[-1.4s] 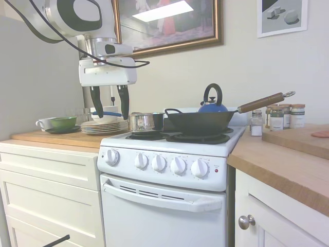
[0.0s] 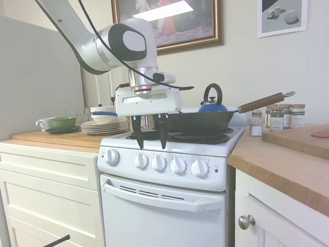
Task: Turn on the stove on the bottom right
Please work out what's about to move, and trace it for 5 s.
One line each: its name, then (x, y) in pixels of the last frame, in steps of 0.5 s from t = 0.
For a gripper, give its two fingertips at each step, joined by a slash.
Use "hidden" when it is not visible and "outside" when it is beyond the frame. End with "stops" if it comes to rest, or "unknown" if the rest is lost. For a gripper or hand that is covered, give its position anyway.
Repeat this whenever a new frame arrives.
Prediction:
gripper: (161, 144)/(144, 145) (170, 148)/(162, 148) (180, 153)/(180, 153) (194, 157)/(194, 157) (201, 162)/(201, 162) (204, 163)/(204, 163) (203, 163)/(203, 163) (200, 158)/(200, 158) (199, 160)/(199, 160) (198, 159)/(198, 159) (191, 160)/(191, 160)

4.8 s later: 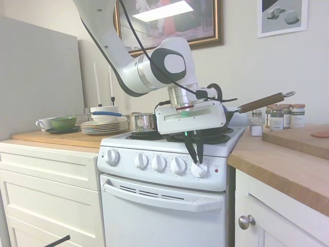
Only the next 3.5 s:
gripper: (196, 159)/(196, 159) (191, 160)/(191, 160) (189, 166)/(189, 166) (192, 170)/(192, 170) (192, 173)/(192, 173) (189, 166)/(189, 166) (177, 155)/(177, 155) (171, 157)/(170, 156)

